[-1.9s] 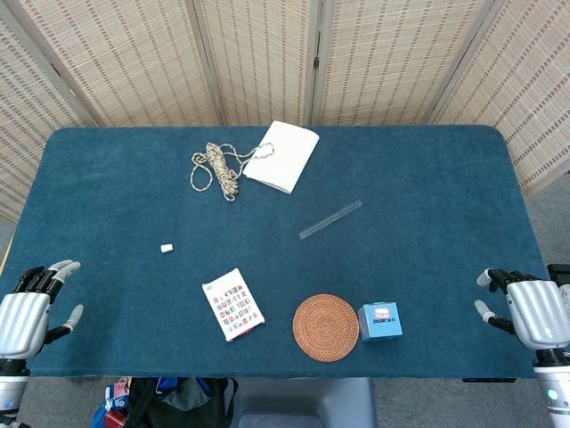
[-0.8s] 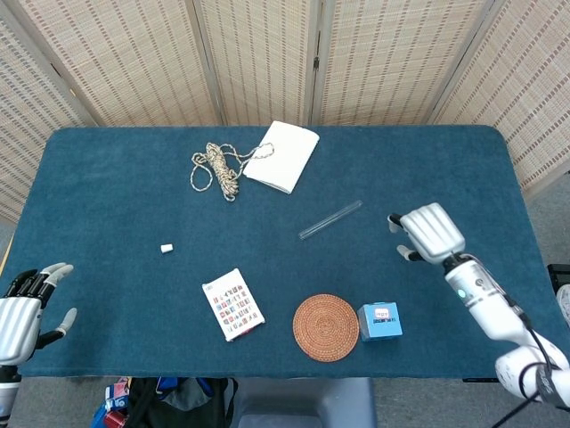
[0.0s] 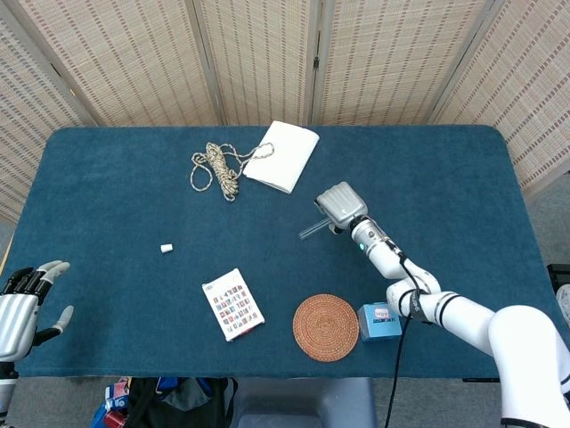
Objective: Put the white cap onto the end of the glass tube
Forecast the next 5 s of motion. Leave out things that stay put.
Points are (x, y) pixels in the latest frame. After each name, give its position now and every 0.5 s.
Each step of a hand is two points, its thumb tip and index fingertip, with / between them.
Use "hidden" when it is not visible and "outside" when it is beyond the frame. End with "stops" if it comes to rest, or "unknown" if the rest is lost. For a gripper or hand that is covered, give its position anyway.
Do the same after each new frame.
clear glass tube: (330, 219) (330, 219) (330, 218) (330, 217) (328, 217) (331, 214) (354, 210) (380, 211) (385, 217) (388, 220) (391, 221)
left robot hand: (71, 308)/(69, 265) (67, 308)/(63, 266) (67, 308)/(63, 266) (67, 307)/(63, 265) (66, 306)/(63, 264) (75, 291)/(74, 250) (103, 262)/(100, 237) (126, 248)/(117, 245) (130, 259)/(123, 263) (139, 264)/(132, 267) (146, 266)/(139, 269)
right robot hand: (330, 226)/(322, 213) (321, 230)/(314, 220) (325, 226)/(318, 218) (327, 224)/(320, 216) (325, 223)/(319, 215) (328, 219)/(324, 211) (350, 216)/(347, 206) (378, 217)/(375, 207) (383, 223)/(381, 213) (386, 226)/(383, 215) (389, 228)/(386, 217)

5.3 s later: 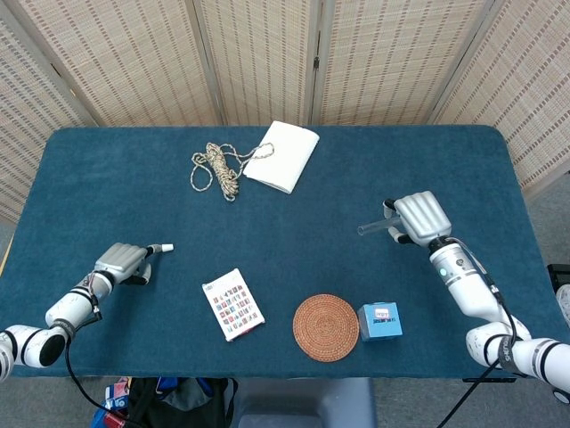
clear glass tube: (393, 221) (395, 222) (395, 222) (394, 224) (394, 225) (396, 226) (396, 226) (397, 226) (398, 227) (393, 228) (364, 230)
small white cap: (167, 248) (173, 245) (175, 244) (175, 244) (175, 244) (175, 244) (175, 244) (175, 244) (175, 243) (175, 239) (174, 228)
left robot hand: (149, 265)/(142, 267) (154, 260)/(147, 264) (154, 256)/(147, 259) (155, 249)/(146, 241) (159, 248)/(156, 230) (165, 249)/(172, 228) (172, 251)/(177, 234) (173, 250)/(178, 237) (173, 247)/(177, 237) (173, 243)/(176, 233) (171, 233)/(173, 222)
right robot hand: (390, 228)/(387, 217) (393, 228)/(390, 218) (393, 228)/(391, 218) (392, 230)/(389, 219) (392, 232)/(389, 220) (393, 233)/(391, 222) (394, 233)/(392, 223) (395, 233)/(393, 223) (395, 233)/(393, 223) (390, 234)/(388, 223) (359, 236)/(356, 225)

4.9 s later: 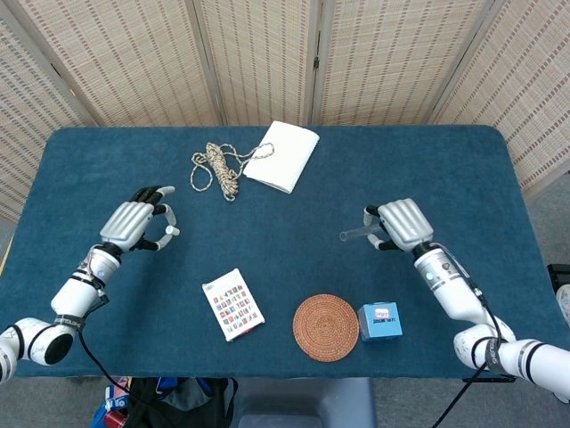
clear glass tube: (374, 229) (324, 234) (292, 240) (275, 245) (269, 245) (268, 246) (267, 248) (266, 249) (267, 247) (281, 241) (303, 241)
small white cap: (173, 231) (178, 217) (200, 222) (223, 230) (233, 234) (239, 238) (241, 239) (242, 241) (244, 241) (254, 237) (273, 241)
left robot hand: (170, 235)/(172, 226) (174, 222)/(176, 210) (196, 228)/(199, 215) (219, 236)/(222, 223) (229, 240)/(234, 227) (236, 243)/(240, 230) (237, 245)/(243, 232) (239, 246)/(245, 233) (236, 246)/(245, 227) (219, 241)/(235, 195) (186, 234)/(199, 189)
right robot hand: (370, 235)/(367, 225) (317, 239)/(314, 228) (284, 244)/(282, 232) (267, 249)/(265, 237) (263, 249)/(261, 237) (262, 250)/(260, 238) (260, 251)/(259, 240) (259, 252)/(258, 241) (262, 252)/(260, 241) (280, 247)/(278, 236) (305, 247)/(302, 237)

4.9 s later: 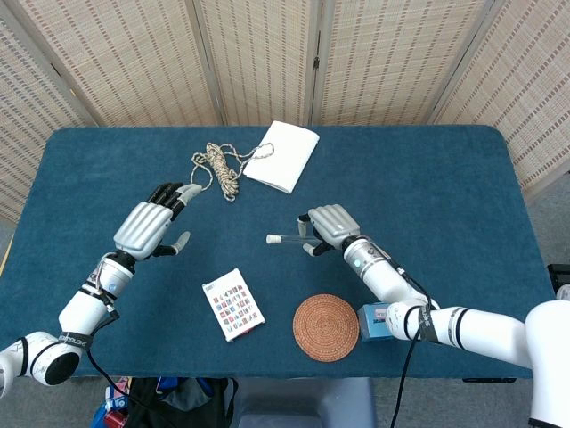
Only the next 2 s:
small white cap: (273, 239) (273, 244) (273, 251) (274, 263) (274, 263)
left robot hand: (188, 233)/(200, 188) (183, 236)/(195, 191) (178, 237)/(188, 192) (149, 242)/(155, 196) (95, 262)/(91, 215)
right robot hand: (305, 246)/(303, 235) (304, 249)/(302, 238) (307, 246)/(305, 234) (342, 246)/(341, 235) (422, 254)/(422, 247)

